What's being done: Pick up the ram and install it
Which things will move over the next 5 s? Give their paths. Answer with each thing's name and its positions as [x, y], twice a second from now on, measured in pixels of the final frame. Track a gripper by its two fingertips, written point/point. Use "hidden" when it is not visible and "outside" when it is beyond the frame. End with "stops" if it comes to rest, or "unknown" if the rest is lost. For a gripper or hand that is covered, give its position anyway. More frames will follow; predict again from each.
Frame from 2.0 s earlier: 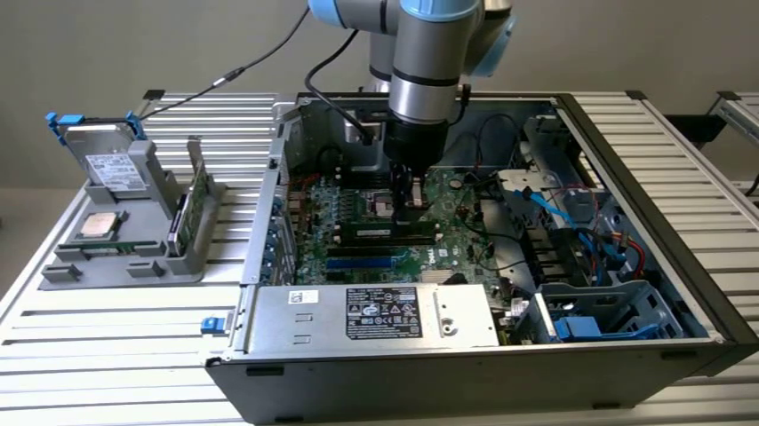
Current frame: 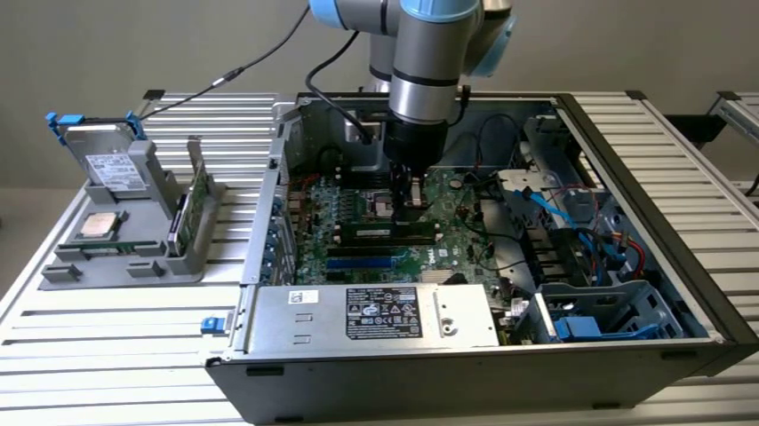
gripper: [398, 231]/[398, 233] [398, 232]/[398, 234] [398, 232]/[398, 234] [397, 229]/[399, 237] [396, 224]/[400, 239] [396, 219]/[401, 234] [397, 211]/[401, 226] [398, 216]/[400, 221] stops

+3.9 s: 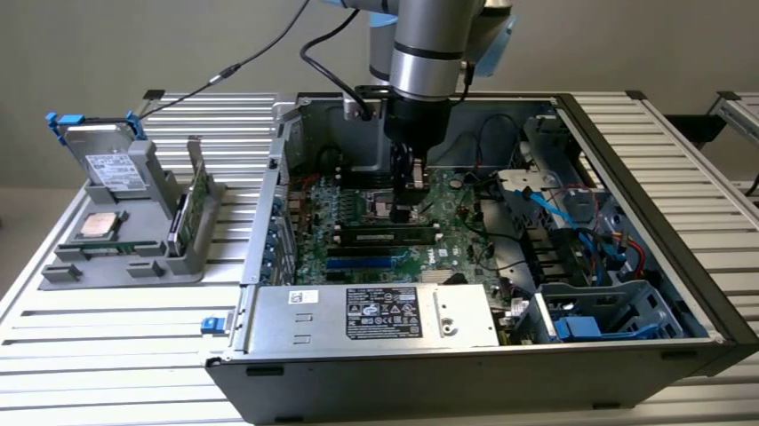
gripper: [399, 219]/[399, 219] [399, 219]/[399, 219] [399, 219]/[399, 219] [399, 219]/[399, 219] [407, 219]/[407, 219] [414, 220]/[414, 220] [414, 224]/[414, 224] stops

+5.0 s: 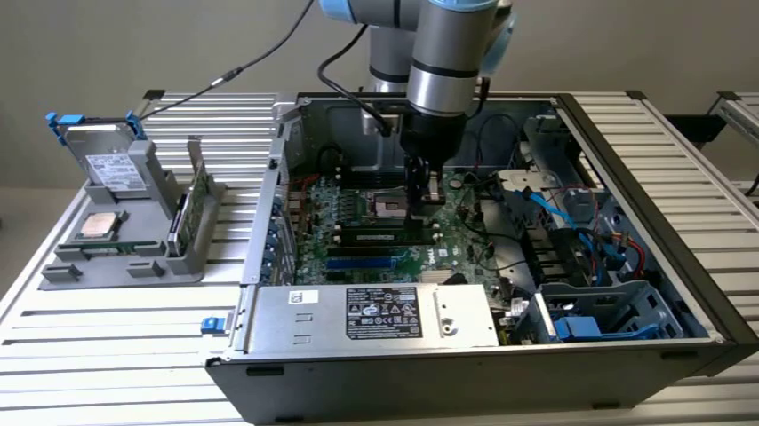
gripper: [413, 228]/[413, 228] [405, 226]/[405, 226] [393, 226]/[393, 226] [385, 226]/[385, 227] [385, 227]/[385, 227] [385, 228]/[385, 228] [385, 229]/[385, 229] [384, 230]/[384, 230] [384, 228]/[384, 228] [386, 222]/[386, 222] [394, 222]/[394, 223]

